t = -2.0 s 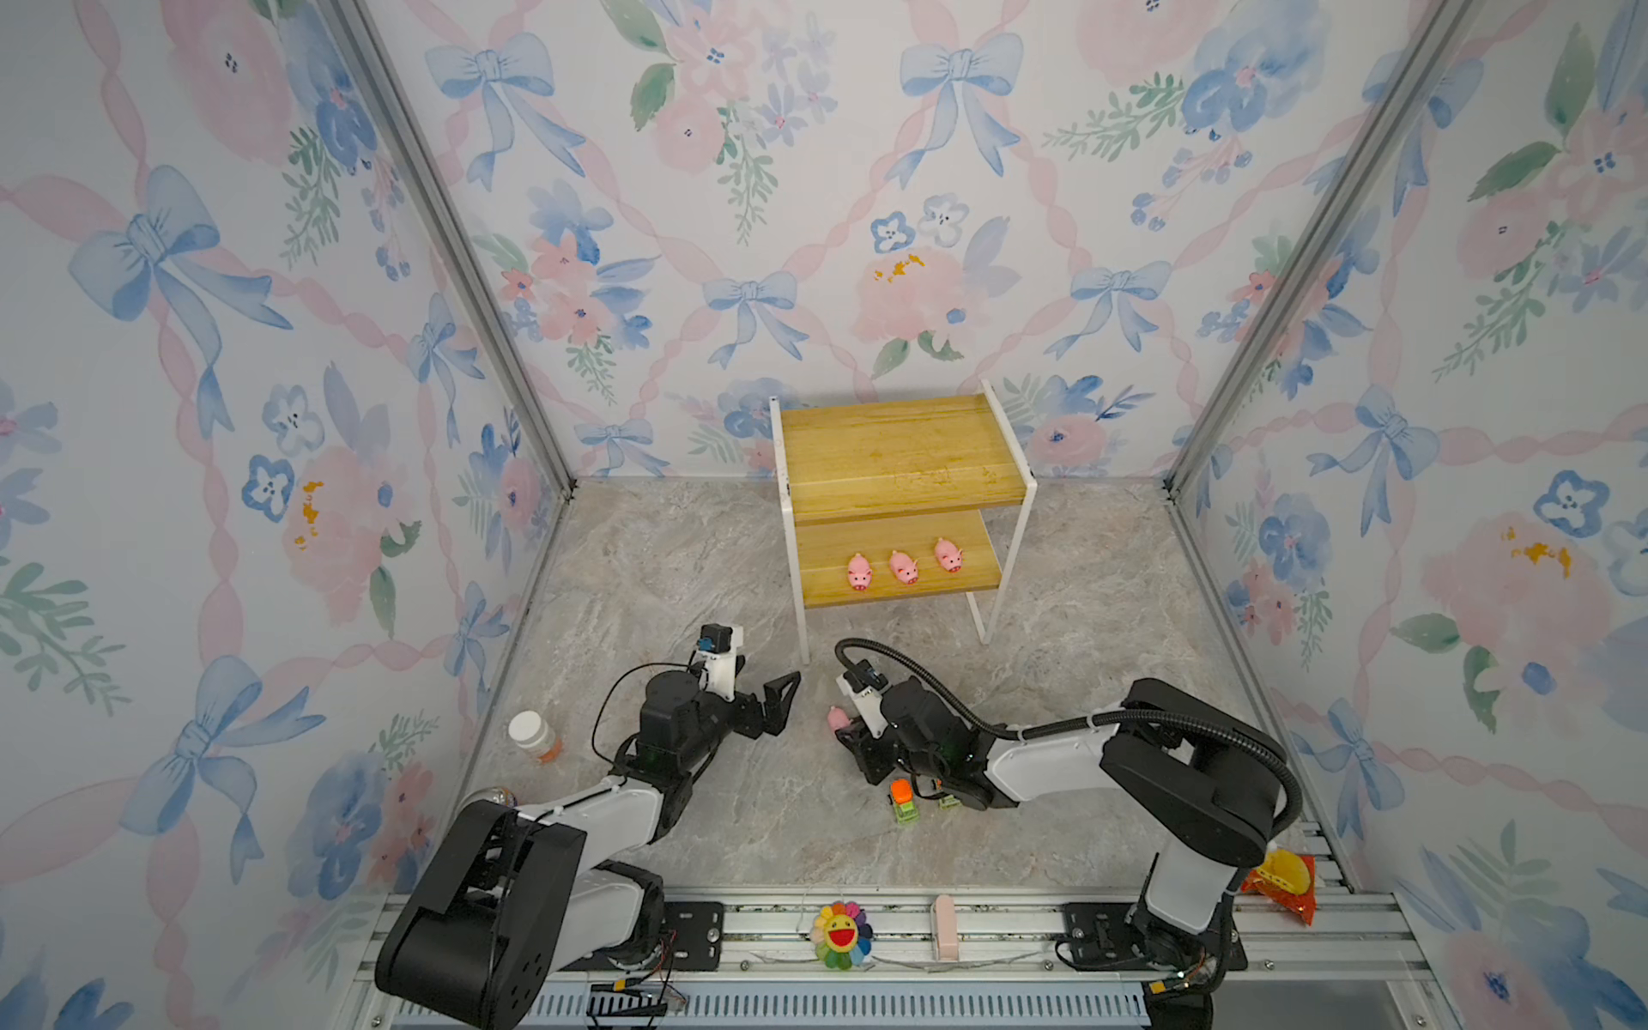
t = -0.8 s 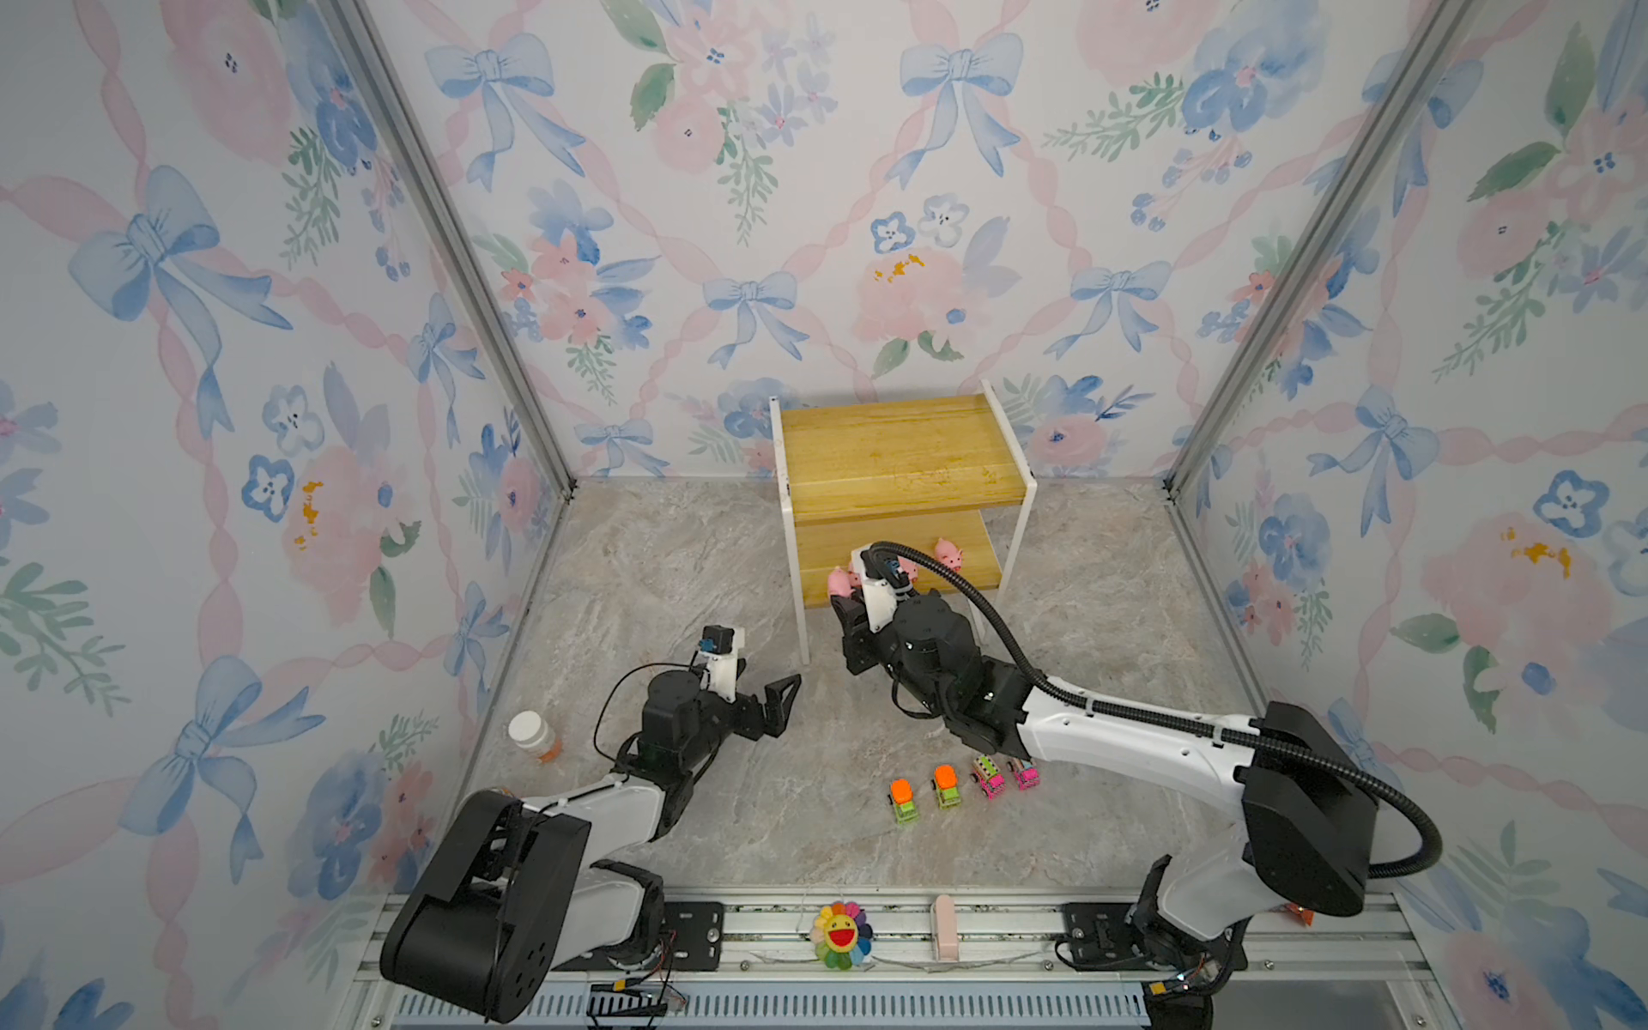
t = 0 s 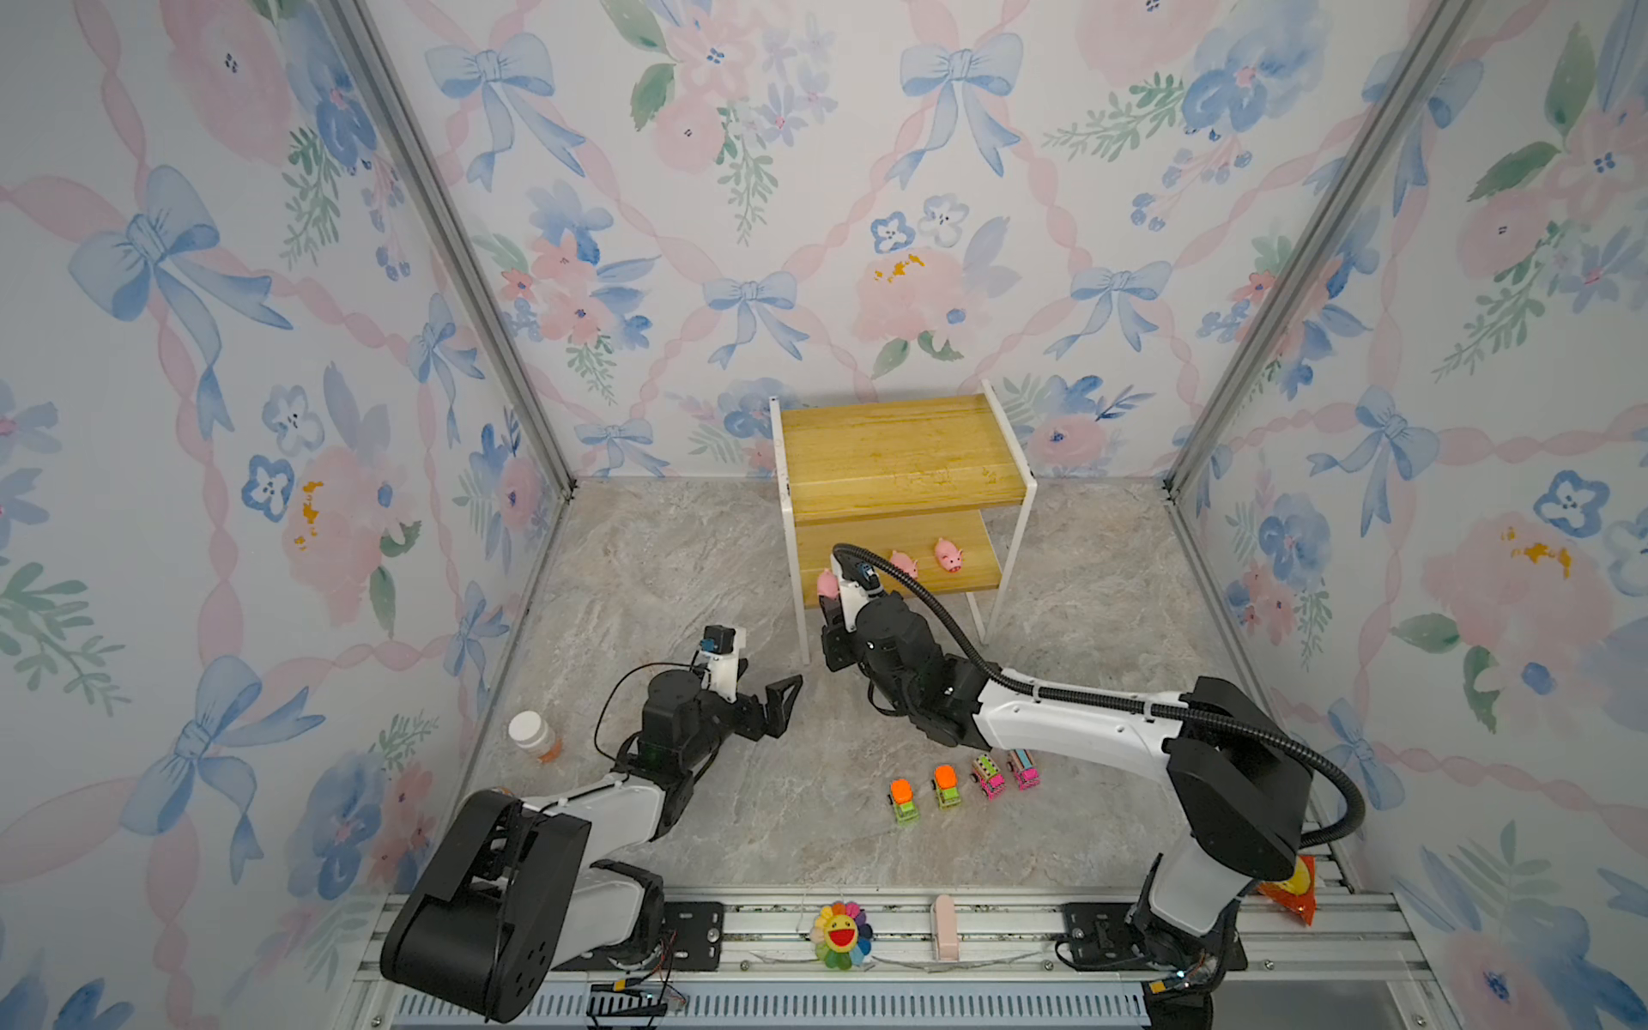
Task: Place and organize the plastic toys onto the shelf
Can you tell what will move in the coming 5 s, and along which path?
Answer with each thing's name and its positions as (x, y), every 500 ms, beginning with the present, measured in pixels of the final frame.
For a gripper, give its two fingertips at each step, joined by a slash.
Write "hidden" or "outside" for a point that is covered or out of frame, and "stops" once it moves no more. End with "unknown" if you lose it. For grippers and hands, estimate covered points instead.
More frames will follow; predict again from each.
robot's right gripper: (820, 599)/(835, 593) (812, 594)/(827, 588) (810, 594)/(826, 588) (815, 589)/(831, 584) (812, 592)/(830, 586) (811, 591)/(832, 584) (810, 591)/(836, 582) (811, 592)/(841, 582) (823, 607)/(857, 593) (861, 651)/(896, 625) (957, 696)/(996, 685)

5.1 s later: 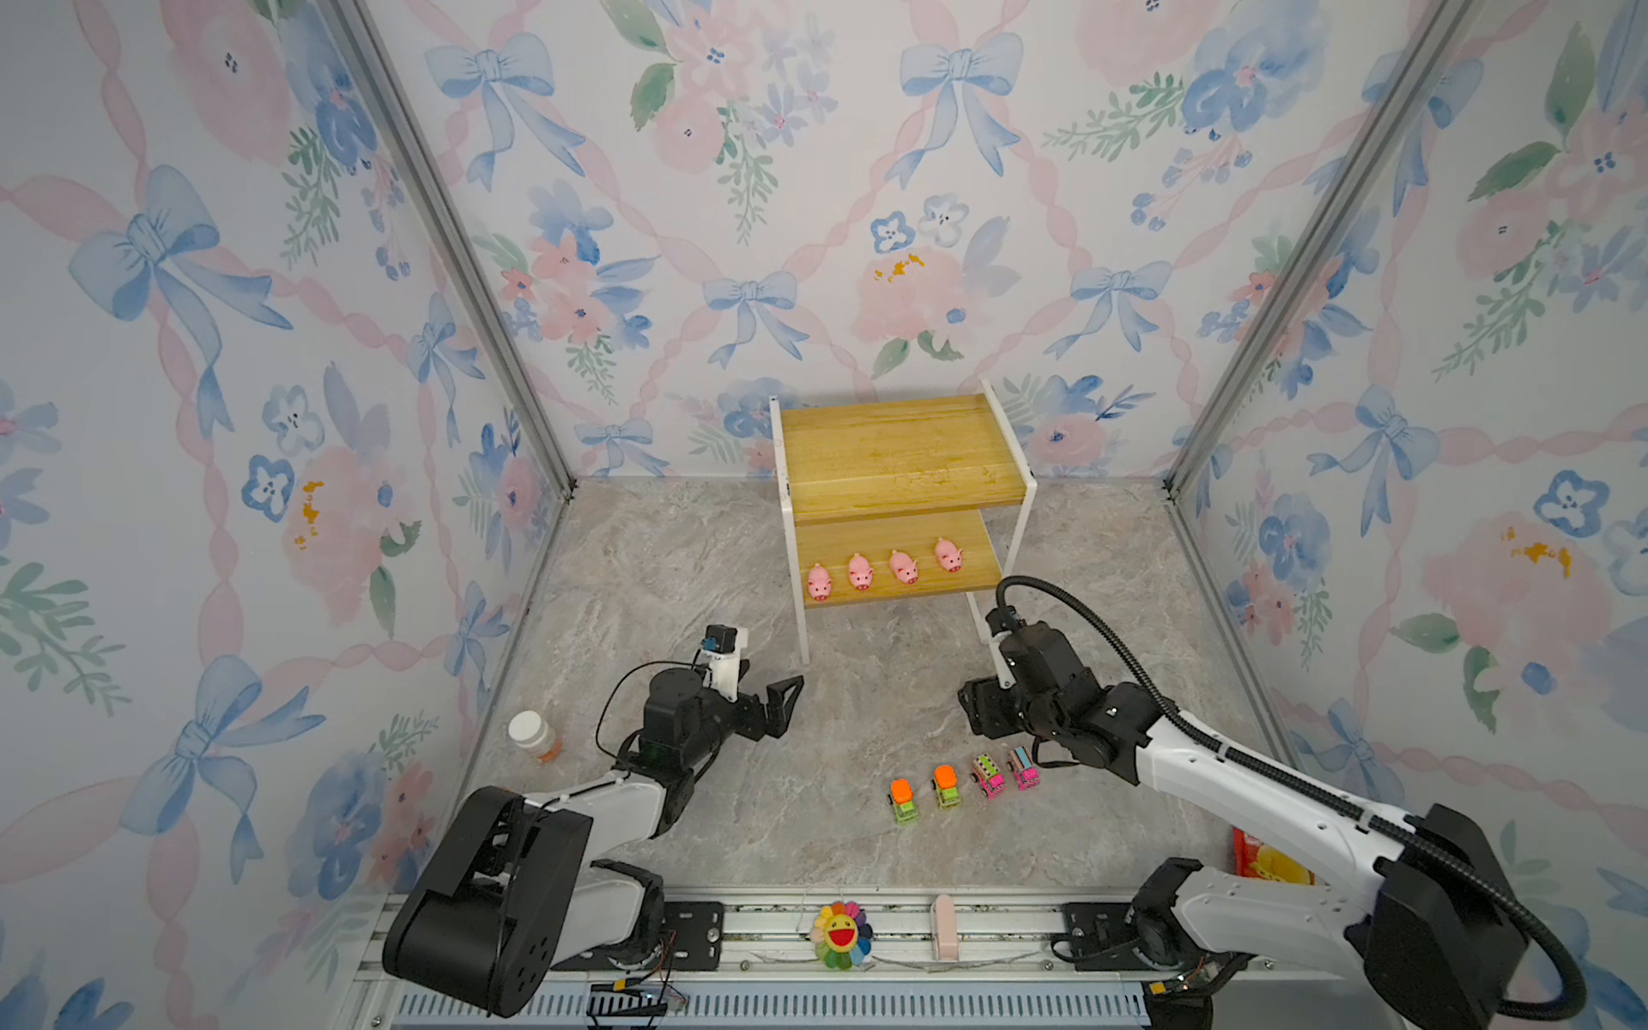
pink and blue toy truck: (1022, 767) (1022, 767) hidden hidden (1022, 767) hidden (1019, 734) (1000, 621) (982, 508) (969, 444) (974, 452)
robot's left gripper: (750, 664)/(801, 681) (762, 664)/(812, 682) (775, 676)/(825, 696) (777, 680)/(827, 699) (778, 680)/(828, 700) (778, 680)/(828, 700) (780, 677)/(829, 697) (782, 673)/(832, 692) stops
robot's right gripper: (961, 696)/(1002, 686) (1003, 740)/(1043, 739) (1010, 774)/(1048, 774) (1009, 779)/(1039, 778) (1011, 778)/(1037, 776) (1011, 773)/(1032, 771) (1020, 761)/(1036, 760) (1026, 662)/(1042, 660) (999, 452)/(1017, 449) (962, 452)/(979, 449) (971, 462)/(988, 459)

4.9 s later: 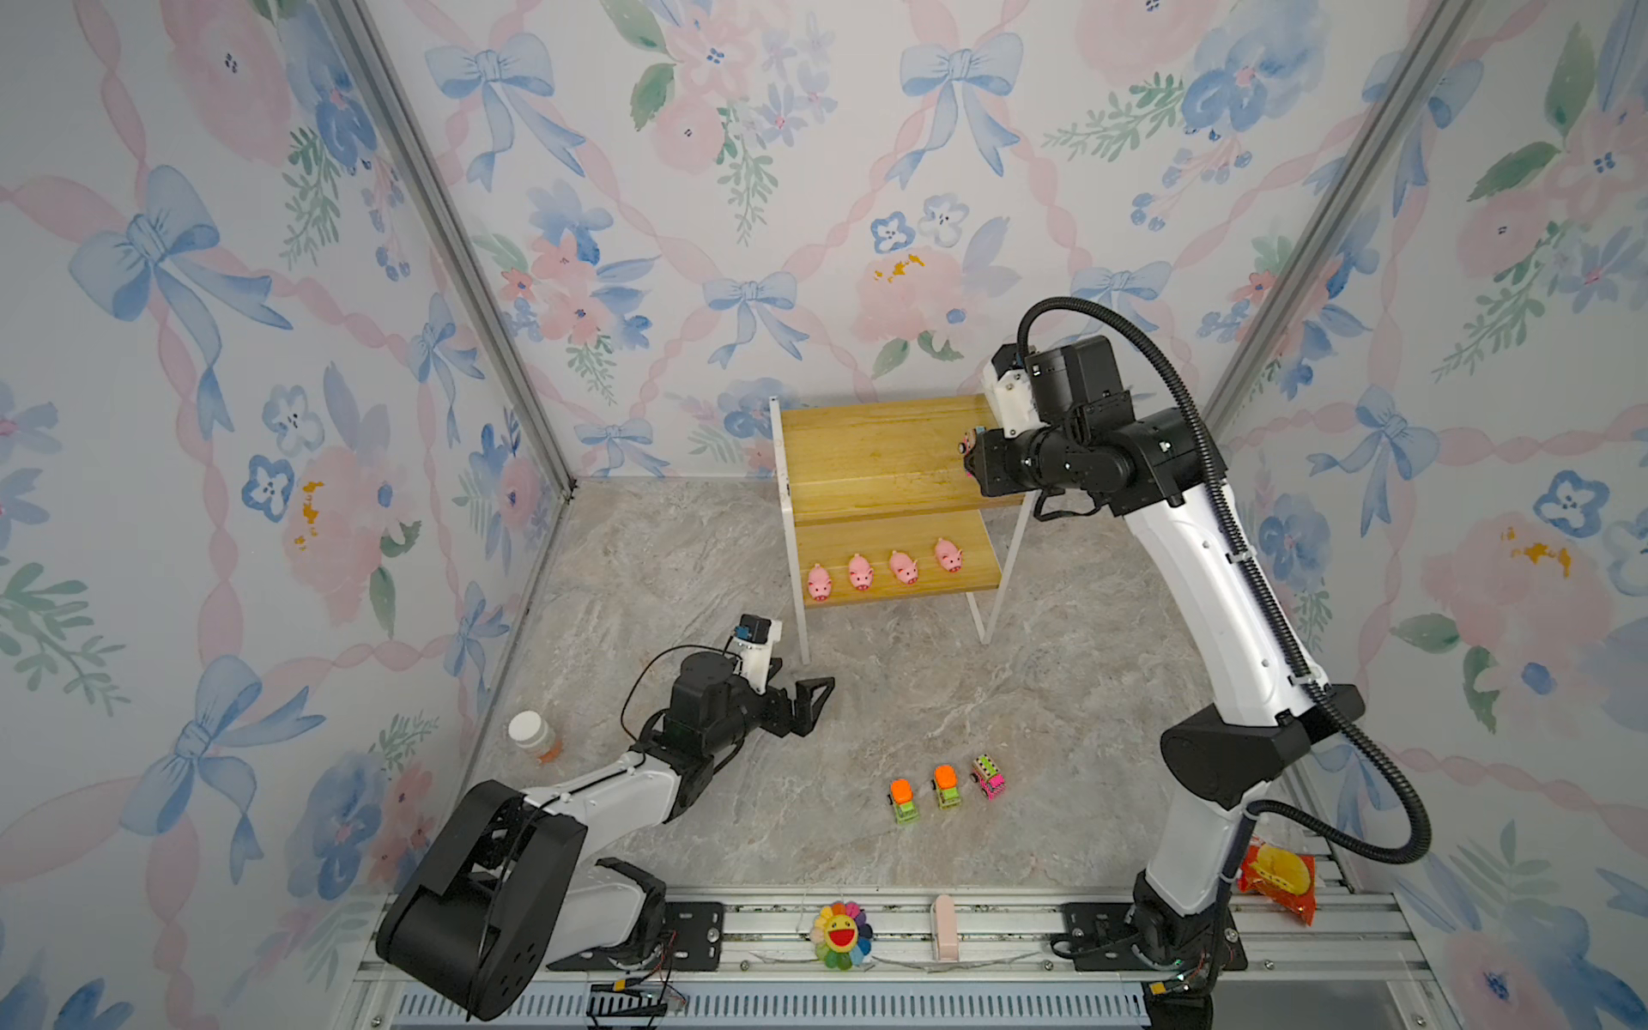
pink and green toy truck: (989, 775) (989, 775) (989, 775) (989, 775) (989, 775) (989, 775) (989, 775) hidden hidden hidden (955, 561)
robot's right gripper: (971, 460)/(988, 457) (972, 464)/(989, 461) (965, 468)/(994, 463) (961, 464)/(1008, 456) (1004, 588)/(1052, 577) (986, 744)/(1027, 738) (970, 759)/(1005, 754) (967, 771)/(998, 765) (972, 772)/(991, 769) (950, 725)/(966, 722) (947, 547)/(965, 543)

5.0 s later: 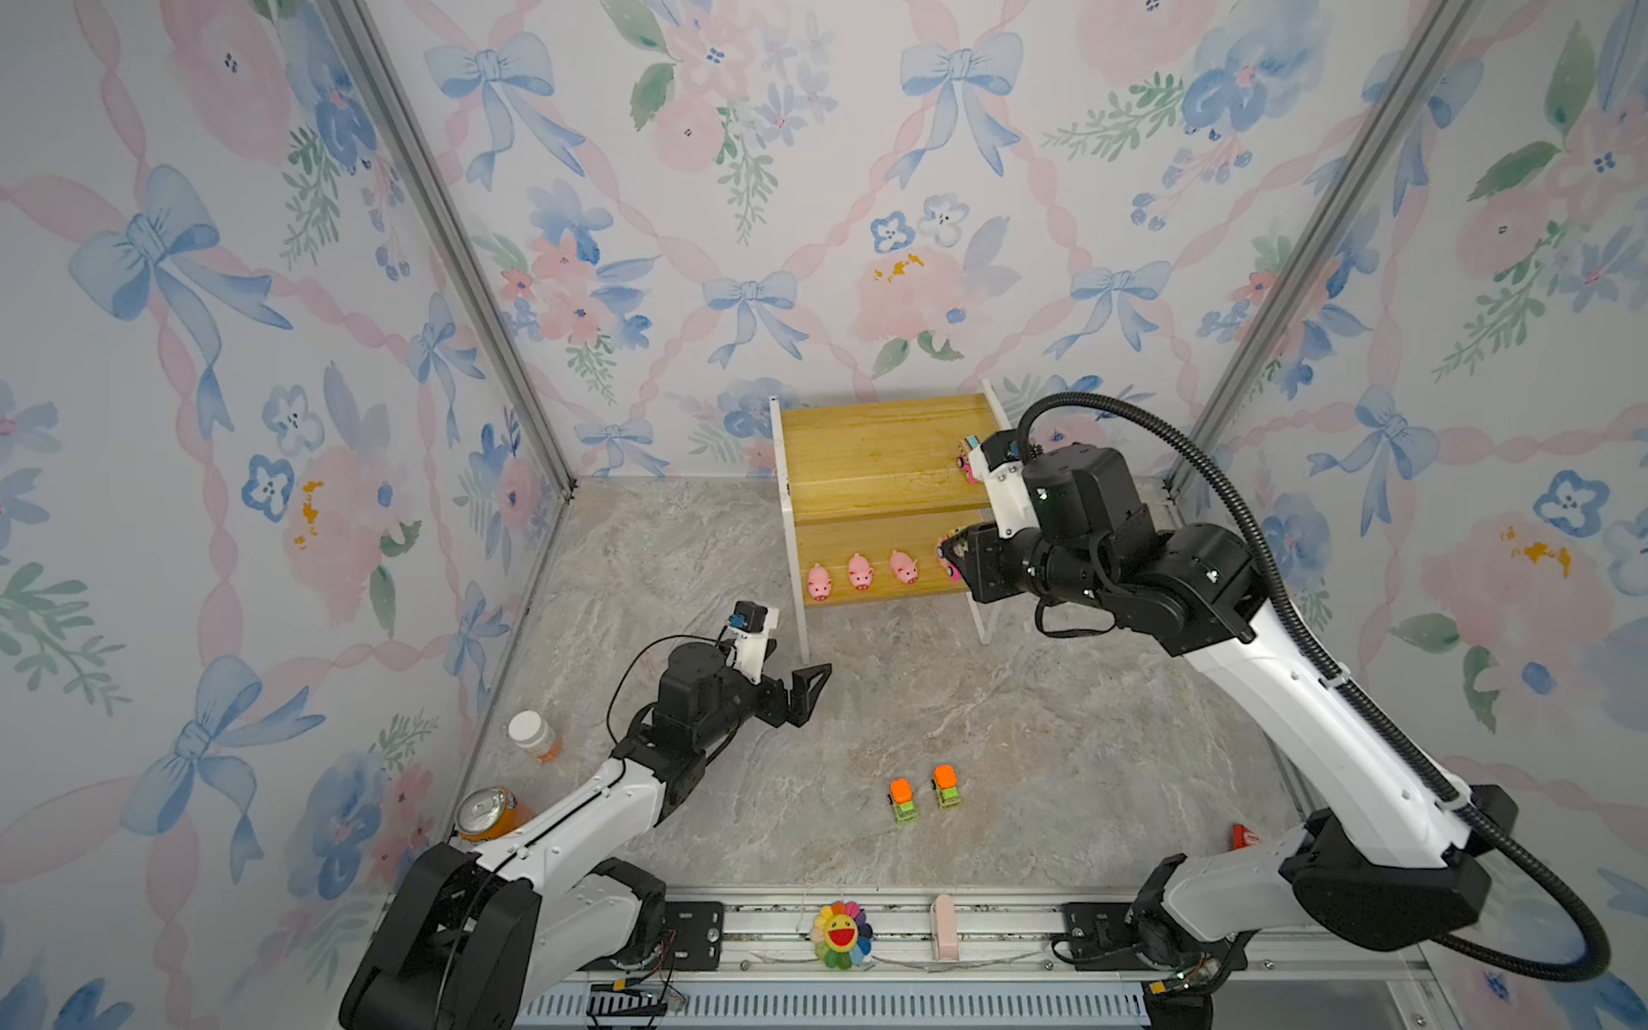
pink and green toy truck: (955, 561) (930, 487) hidden hidden hidden hidden (922, 458) stops
robot's right gripper: (947, 547)/(965, 543) (921, 470)/(938, 467) (909, 444)/(927, 440) (917, 445)/(934, 441) (910, 452)/(930, 448) (898, 457)/(942, 449) (916, 533)/(968, 511) (943, 729)/(989, 714) (939, 727)/(985, 714) (934, 738)/(975, 727) (928, 786)/(963, 775)

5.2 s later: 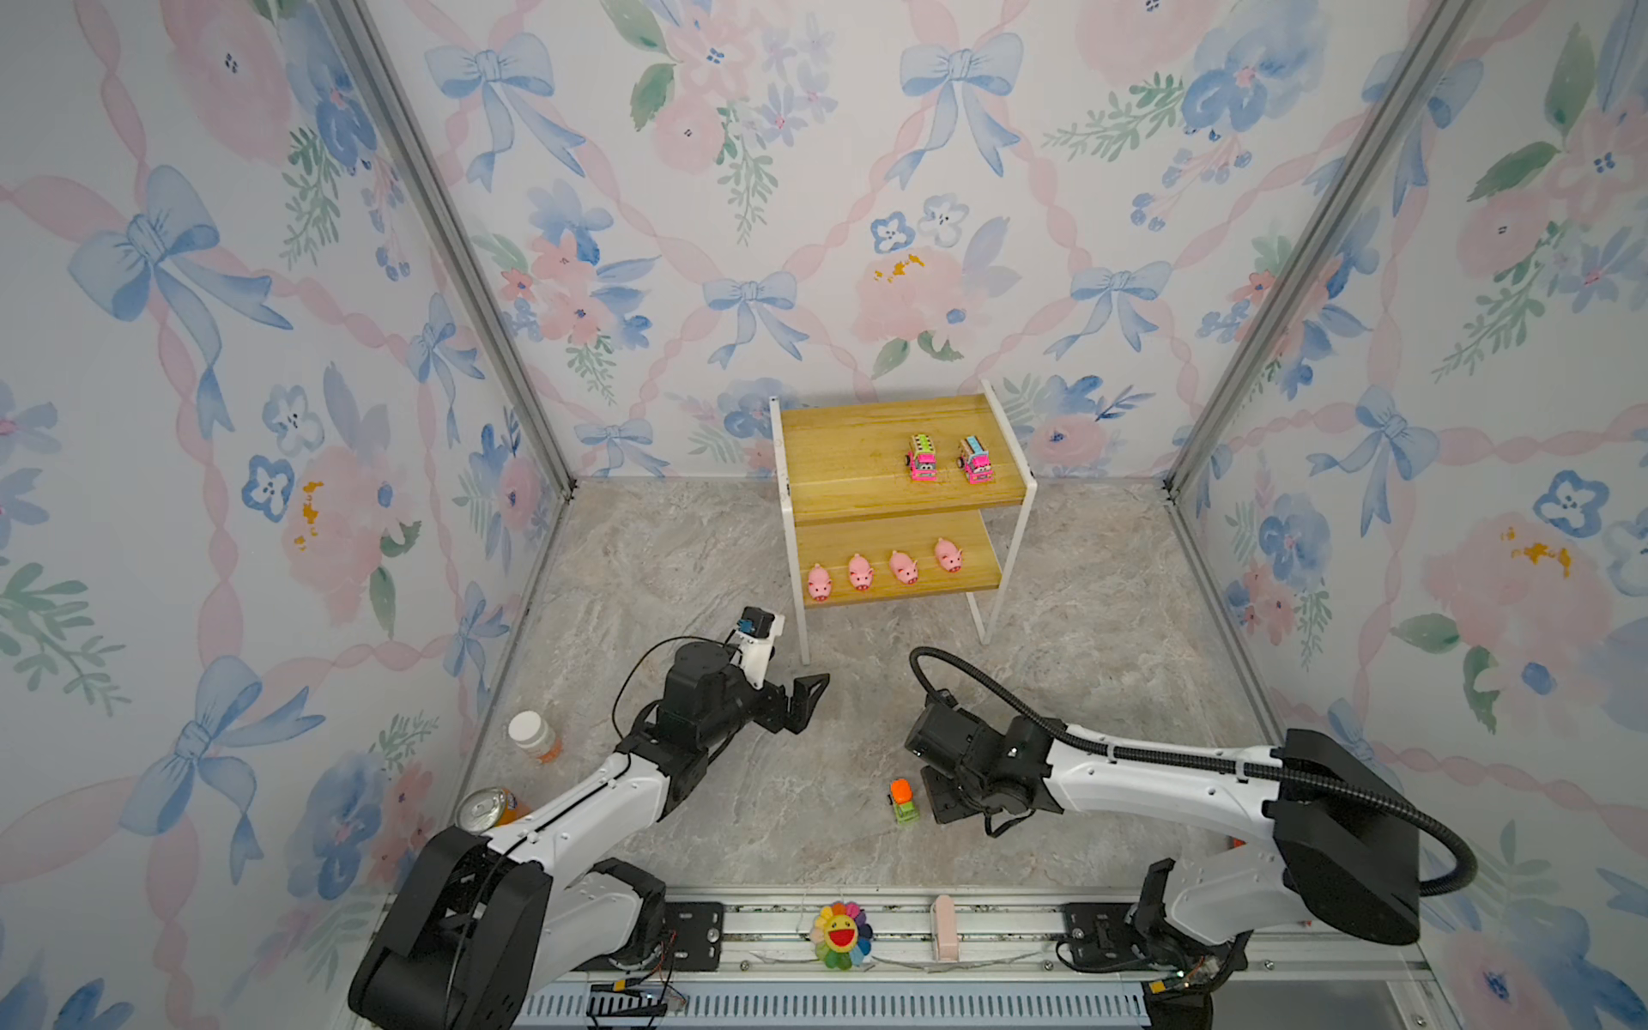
orange and green toy truck: hidden hidden hidden (903, 550) (899, 480) (882, 466) (877, 463) stops
robot's right gripper: (930, 796)/(962, 785) (938, 799)/(953, 793) (903, 724)/(919, 718) (893, 550)/(910, 543) (891, 487)/(908, 483) (871, 479)/(888, 476) (862, 478)/(878, 475) (867, 474)/(884, 471) (859, 474)/(876, 471) (856, 474)/(880, 469) (843, 479)/(886, 468)

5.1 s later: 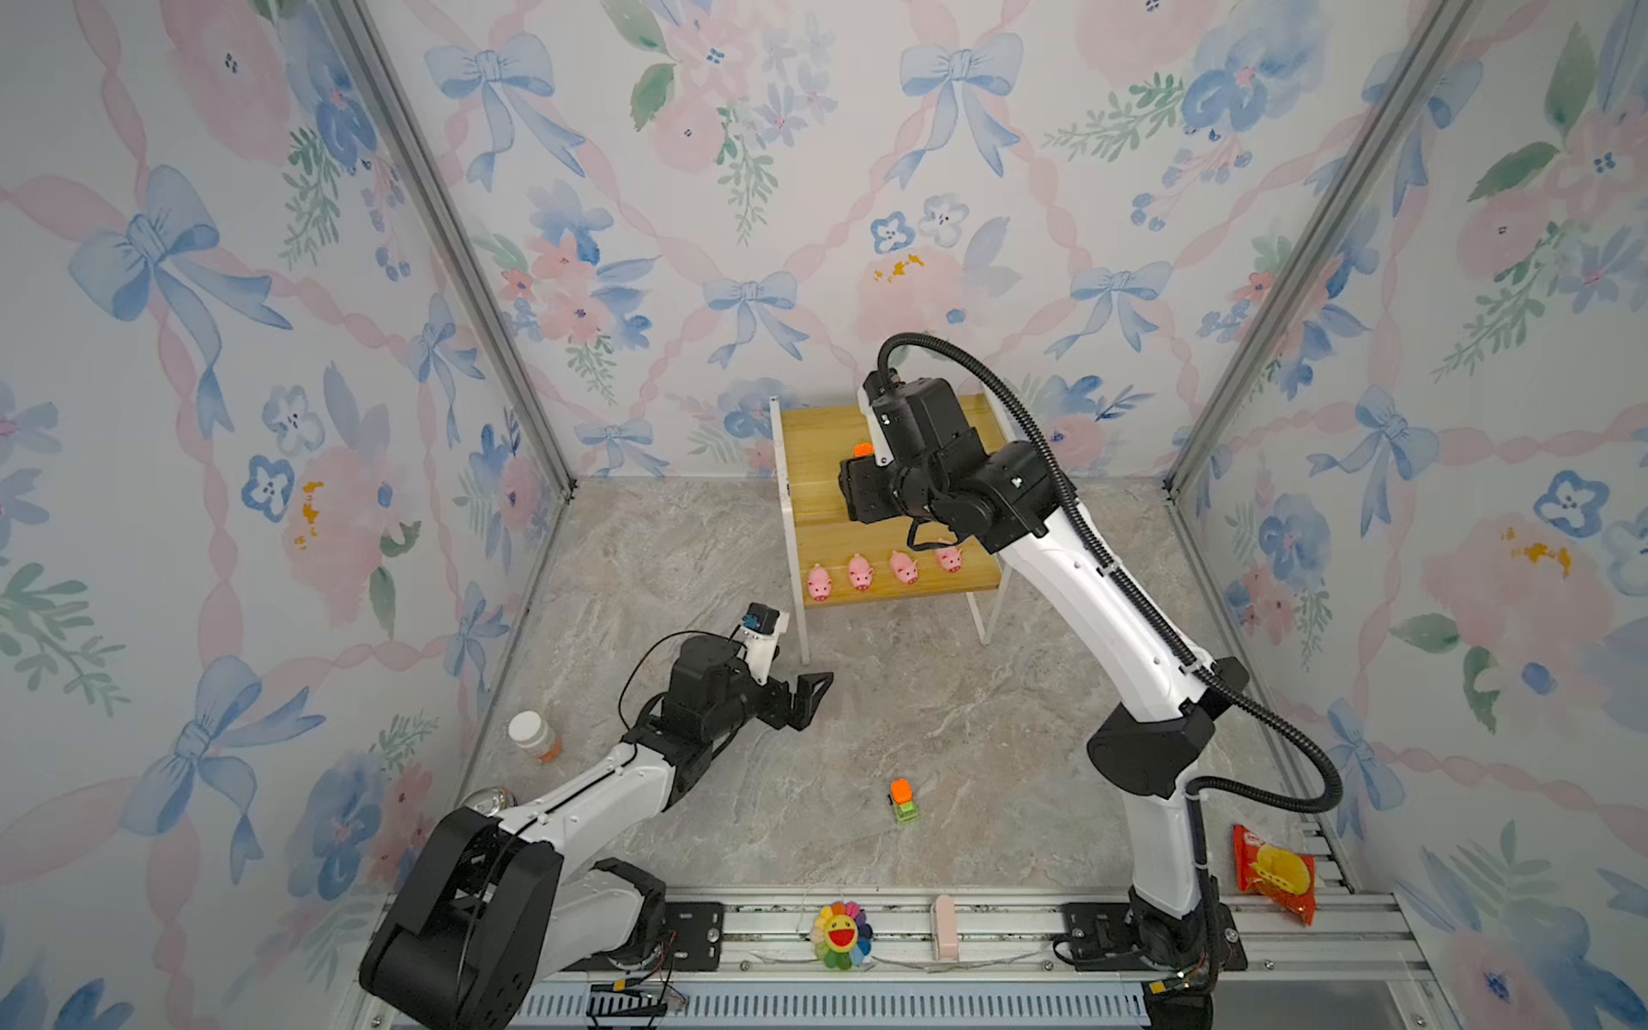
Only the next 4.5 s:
orange and green toy truck: (901, 798) (901, 798) (901, 798) (901, 798) hidden hidden hidden hidden (829, 481) (828, 474)
robot's right gripper: (841, 480)/(886, 469) (897, 575)/(949, 547) (922, 778)/(960, 757) (887, 808)/(921, 788) (883, 815)/(910, 800) (889, 810)/(904, 802) (854, 719)/(868, 711) (840, 511)/(856, 503) (820, 490)/(838, 484) (820, 479)/(838, 473)

